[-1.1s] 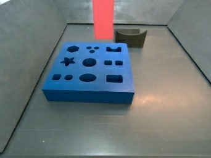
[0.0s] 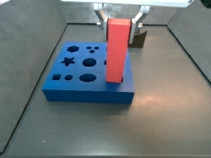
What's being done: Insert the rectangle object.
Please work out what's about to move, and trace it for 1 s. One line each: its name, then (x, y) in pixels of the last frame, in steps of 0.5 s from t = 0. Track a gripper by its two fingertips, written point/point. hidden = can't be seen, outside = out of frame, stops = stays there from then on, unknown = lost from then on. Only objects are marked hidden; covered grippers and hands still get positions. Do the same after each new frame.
red rectangular block: (117, 49) (117, 54) (115, 67)
robot gripper: (105, 41)/(130, 43) (106, 45)/(130, 47) (105, 58)/(128, 59)

